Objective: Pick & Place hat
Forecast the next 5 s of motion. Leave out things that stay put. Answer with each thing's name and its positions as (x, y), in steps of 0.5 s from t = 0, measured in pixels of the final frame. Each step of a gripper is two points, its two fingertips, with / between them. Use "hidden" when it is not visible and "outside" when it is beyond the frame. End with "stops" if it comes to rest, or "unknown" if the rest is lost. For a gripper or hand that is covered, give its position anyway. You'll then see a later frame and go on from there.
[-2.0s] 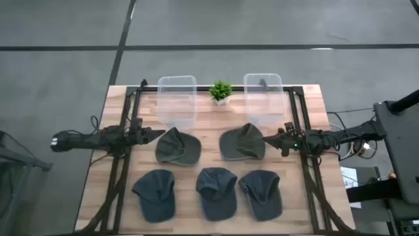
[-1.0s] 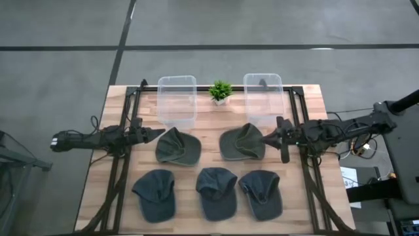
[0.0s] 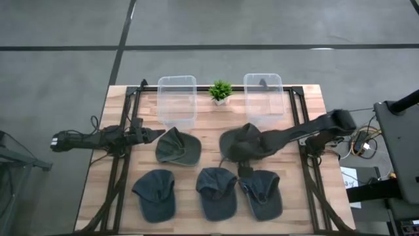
dark green baseball cap: (242, 142) (242, 142) (240, 144) (240, 135) (243, 119) (250, 99) (262, 84) (267, 80) (269, 94) (275, 104) (272, 107)
clear plastic container: (264, 100) (264, 100) (264, 100) (265, 99) (268, 99) (270, 99) (270, 100) stops
robot's right gripper: (233, 162)/(232, 154) (236, 165)/(235, 157) (237, 156)/(237, 155) (230, 151)/(230, 151) (235, 130)/(235, 130) (247, 104)/(247, 104) (254, 80)/(254, 80) (258, 77)/(258, 77) (254, 89)/(254, 89) (259, 100)/(259, 100) (257, 107)/(257, 107)

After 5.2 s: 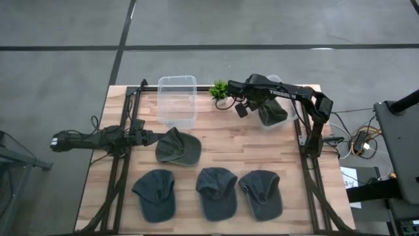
dark green baseball cap: (271, 108) (266, 113) stops
robot's left gripper: (167, 137)/(167, 137) (167, 138)/(167, 138) (167, 138)/(167, 138) (167, 138)/(167, 138) (167, 138)/(167, 138) (167, 138)/(167, 138) (167, 138)/(167, 138) (164, 138)/(164, 138) (160, 150)/(160, 150) (164, 169)/(163, 170) (172, 173)/(170, 176)
robot's right gripper: (256, 106)/(257, 106) (254, 105)/(260, 101) (244, 86)/(252, 81) (219, 91)/(226, 85) (203, 113)/(207, 106) (199, 132)/(201, 126) (202, 146)/(202, 143) (203, 146)/(204, 144) (204, 150)/(205, 147) (206, 153)/(207, 150) (212, 148)/(213, 145)

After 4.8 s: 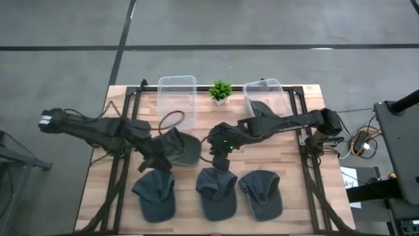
navy blue baseball cap: (155, 195) (155, 195) (155, 195) (155, 195) (155, 195) (154, 196) (153, 197) (150, 200) (154, 198) (167, 181) (178, 132)
robot's left gripper: (172, 168)/(171, 171) (179, 182)/(177, 186) (176, 185)/(173, 188) (178, 194)/(176, 198) (176, 193)/(173, 197) (177, 194)/(173, 197) (176, 194)/(173, 198) (168, 197)/(165, 199) (167, 194)/(167, 194) (178, 169)/(178, 170) (174, 117)/(174, 117)
robot's right gripper: (210, 154)/(210, 151) (223, 139)/(224, 136) (232, 129)/(234, 125) (232, 130)/(234, 127) (233, 137)/(234, 134) (233, 137)/(234, 134) (233, 137)/(234, 133) (233, 136)/(234, 132) (233, 135)/(235, 131) (235, 129)/(236, 126) (243, 116)/(245, 112)

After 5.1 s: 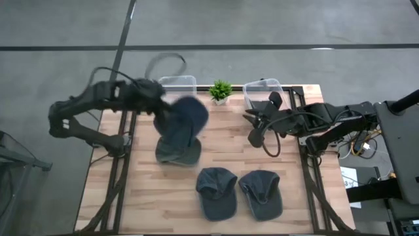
navy blue baseball cap: (181, 122) (175, 78) (178, 85) (175, 91) (179, 96) (176, 100) (180, 102) (183, 103) stops
robot's left gripper: (171, 105)/(172, 106) (159, 68)/(160, 68) (165, 75)/(166, 75) (164, 79)/(164, 79) (168, 84)/(169, 84) (165, 89)/(166, 89) (171, 93)/(171, 94) (173, 95)/(174, 95) (165, 97)/(170, 99) (165, 87)/(169, 88) (166, 90)/(170, 92)
robot's right gripper: (243, 115)/(245, 112) (240, 117)/(242, 113) (239, 116)/(241, 112) (239, 116)/(241, 112) (239, 116)/(241, 112) (237, 114)/(239, 111) (237, 114)/(239, 111) (237, 114)/(239, 111) (237, 115)/(238, 111) (237, 122)/(239, 118) (240, 127)/(241, 123)

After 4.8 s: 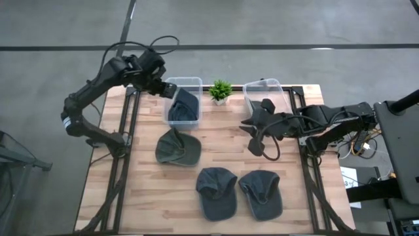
navy blue baseball cap: (217, 193) (217, 193) (217, 193) (217, 193) (217, 193) (217, 193) (219, 193) (220, 194) (220, 196) (216, 187) (209, 166)
robot's left gripper: (166, 92)/(170, 93) (169, 94)/(173, 96) (175, 124)/(178, 128) (176, 161)/(181, 165) (189, 191)/(196, 193) (193, 206)/(200, 207) (203, 211)/(209, 212) (205, 200)/(211, 200) (209, 197)/(209, 197) (205, 191)/(205, 191) (193, 156)/(194, 156)
robot's right gripper: (240, 127)/(241, 124) (240, 127)/(242, 124) (245, 133)/(246, 130) (253, 133)/(254, 130) (258, 130)/(259, 126) (258, 130)/(259, 127) (258, 130)/(259, 127) (258, 130)/(259, 127) (258, 130)/(259, 127) (258, 131)/(259, 127) (254, 142)/(254, 138)

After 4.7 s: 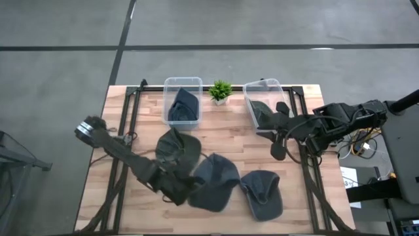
navy blue baseball cap: (214, 183) (205, 155) (197, 126) (190, 103) (192, 103) (191, 104) (195, 105) (203, 102) (212, 109) (219, 154) (218, 185)
robot's left gripper: (200, 181)/(200, 181) (186, 138)/(186, 138) (181, 123)/(181, 123) (178, 112)/(178, 112) (179, 111)/(179, 111) (180, 112)/(180, 112) (182, 115)/(183, 116) (180, 114)/(183, 117) (181, 130)/(185, 134) (178, 129)/(181, 134) (190, 147)/(194, 151)
robot's right gripper: (256, 134)/(257, 130) (249, 142)/(249, 138) (231, 143)/(231, 133) (219, 141)/(220, 131) (208, 134)/(212, 124) (211, 126)/(211, 125) (218, 124)/(218, 124) (223, 110)/(223, 110) (235, 115)/(235, 115) (241, 149)/(241, 149) (235, 174)/(235, 174)

